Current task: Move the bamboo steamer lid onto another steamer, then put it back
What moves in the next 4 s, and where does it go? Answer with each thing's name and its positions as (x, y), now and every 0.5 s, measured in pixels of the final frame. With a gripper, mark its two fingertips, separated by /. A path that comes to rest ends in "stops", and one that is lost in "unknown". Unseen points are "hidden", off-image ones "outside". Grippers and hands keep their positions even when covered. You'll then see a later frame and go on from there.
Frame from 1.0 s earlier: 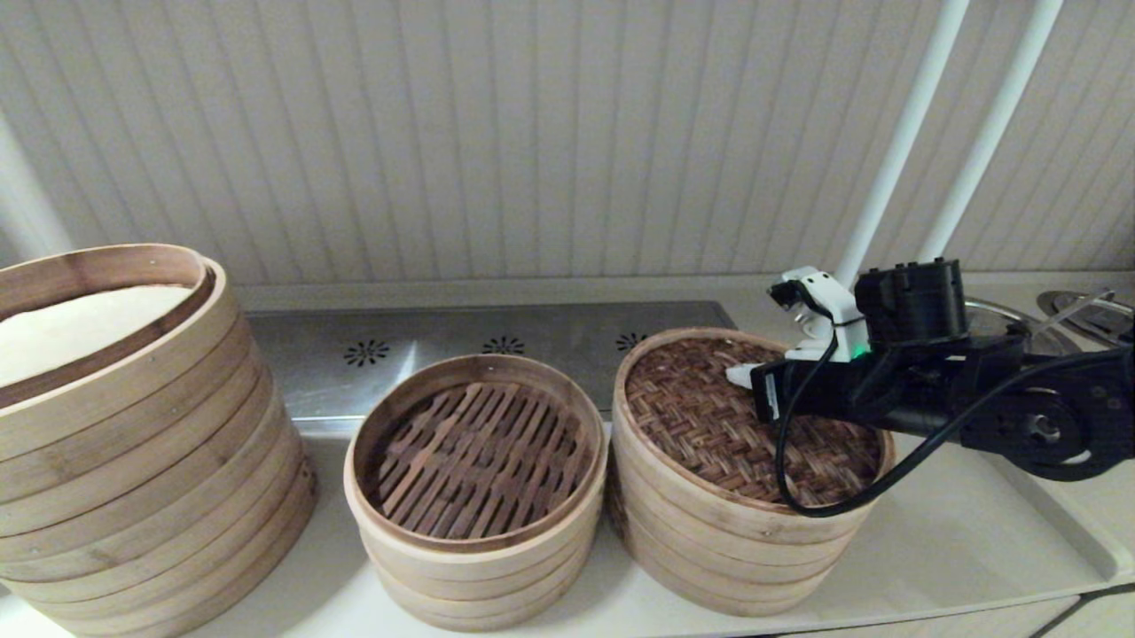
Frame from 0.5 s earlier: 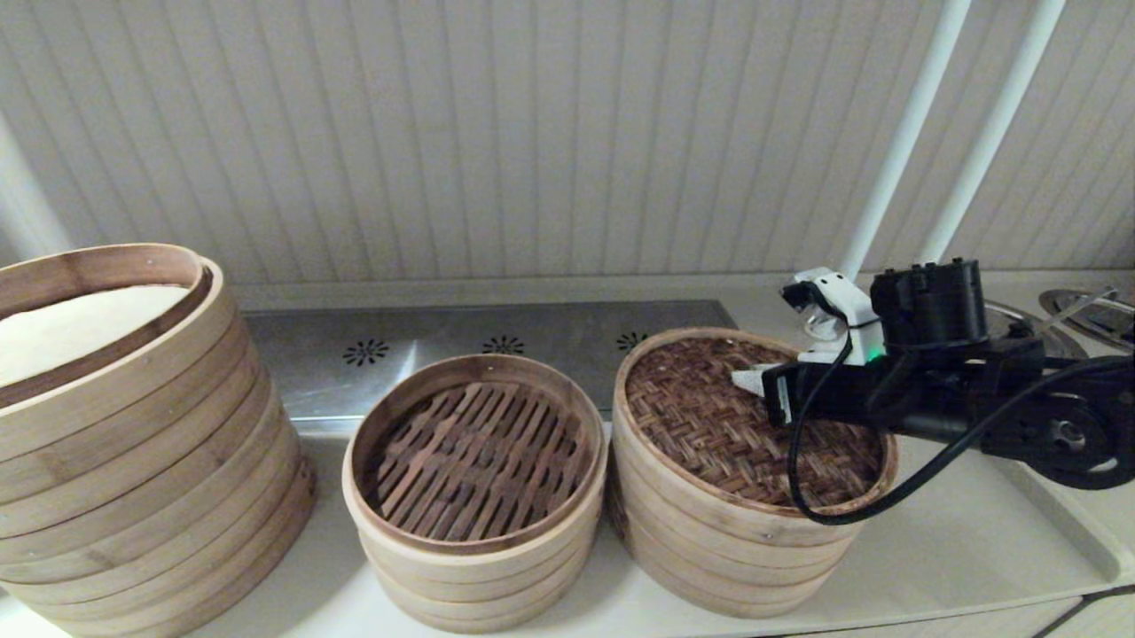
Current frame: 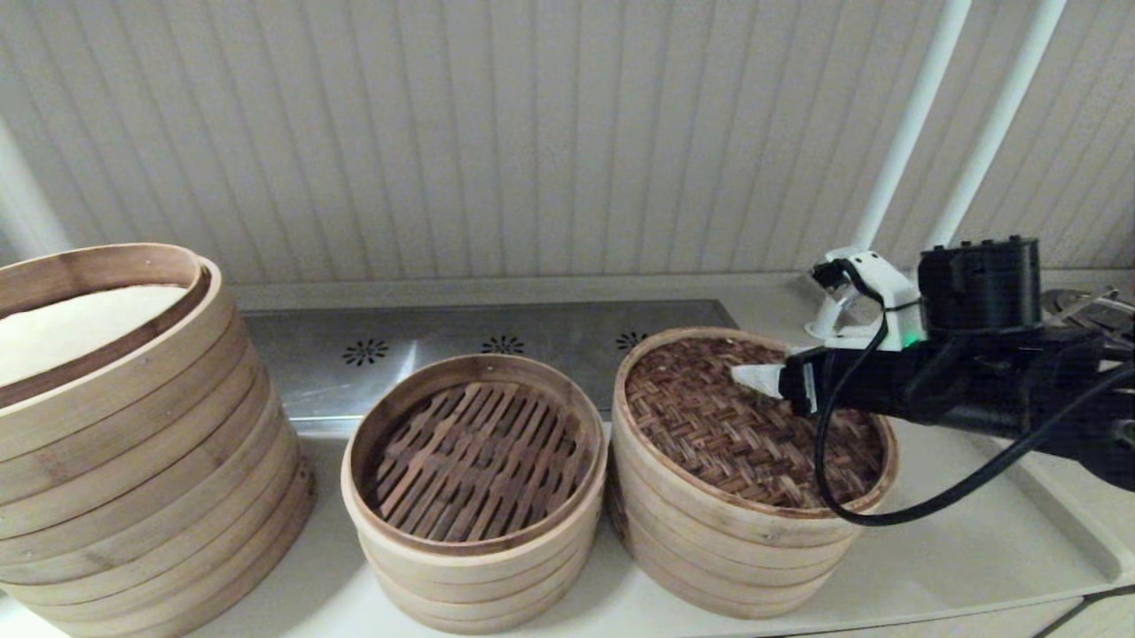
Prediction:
robot's right gripper: (731, 371)/(783, 354) (799, 343)/(841, 329) (1020, 463)/(1025, 463) outside outside outside outside stops

